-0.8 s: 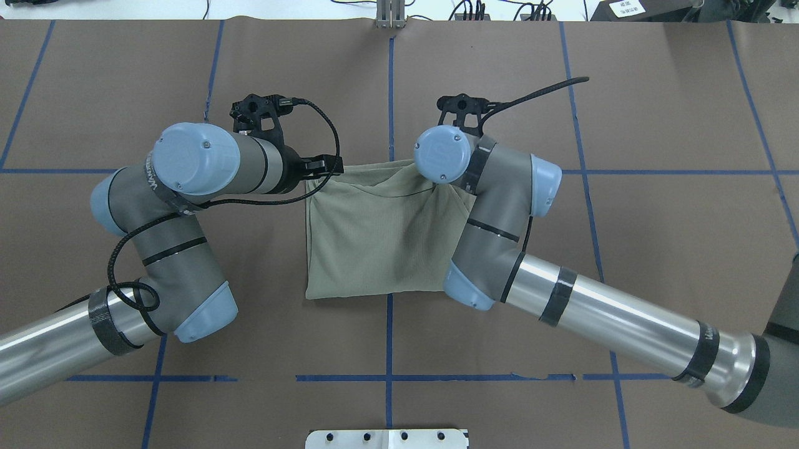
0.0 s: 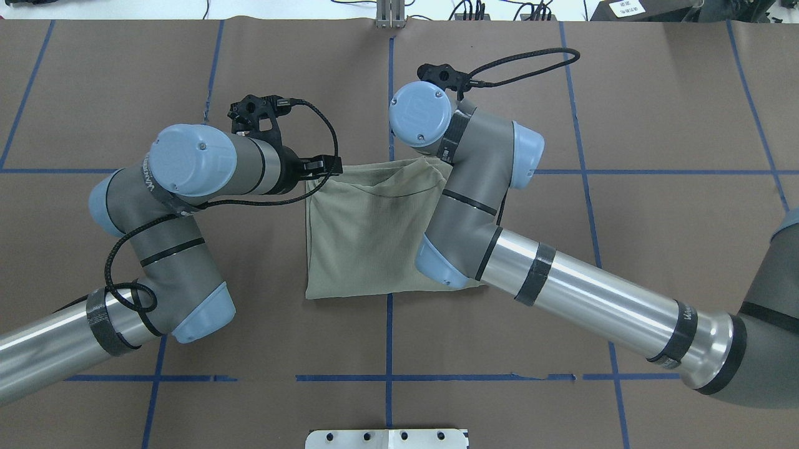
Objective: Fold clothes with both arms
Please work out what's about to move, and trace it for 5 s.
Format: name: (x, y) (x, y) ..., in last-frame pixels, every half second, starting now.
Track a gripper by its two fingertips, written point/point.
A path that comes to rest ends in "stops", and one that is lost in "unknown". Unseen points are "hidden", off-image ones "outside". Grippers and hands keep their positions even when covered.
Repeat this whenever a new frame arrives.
robot's left gripper: (292, 176)/(336, 170) (292, 176)/(336, 170) (292, 177)/(335, 170) (291, 177)/(335, 170) (291, 178)/(334, 172) (291, 183)/(333, 176) (309, 177)/(336, 165) (315, 172)/(335, 162) (312, 173)/(331, 164) (318, 172)/(324, 169) (310, 157)/(311, 157)
robot's right gripper: (415, 137)/(457, 149) (411, 157)/(441, 167) (416, 161)/(429, 165) (427, 157)/(428, 157) (444, 148)/(444, 149) (424, 138)/(451, 144) (409, 131)/(454, 141) stops

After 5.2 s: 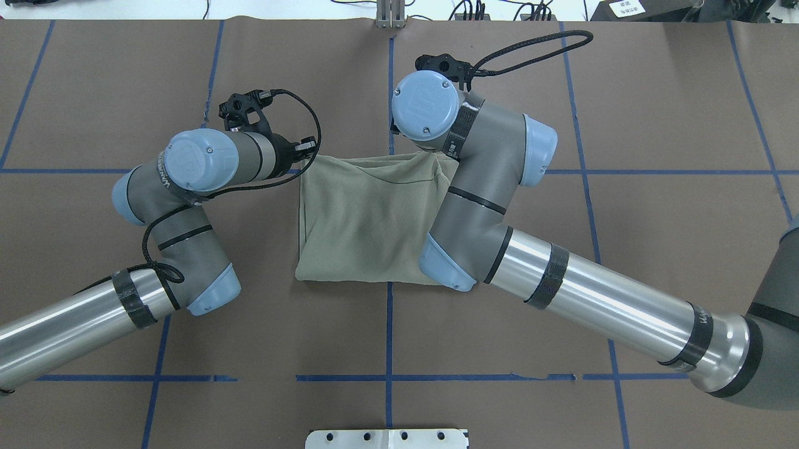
robot's left gripper: (307, 153)/(308, 153) (302, 152)/(308, 150) (238, 144)/(275, 144) (88, 117)/(138, 134) outside outside outside outside outside stops
robot's right gripper: (414, 134)/(459, 143) (415, 135)/(461, 143) (437, 124)/(484, 127) (572, 101)/(621, 91) (764, 130)/outside outside outside outside stops

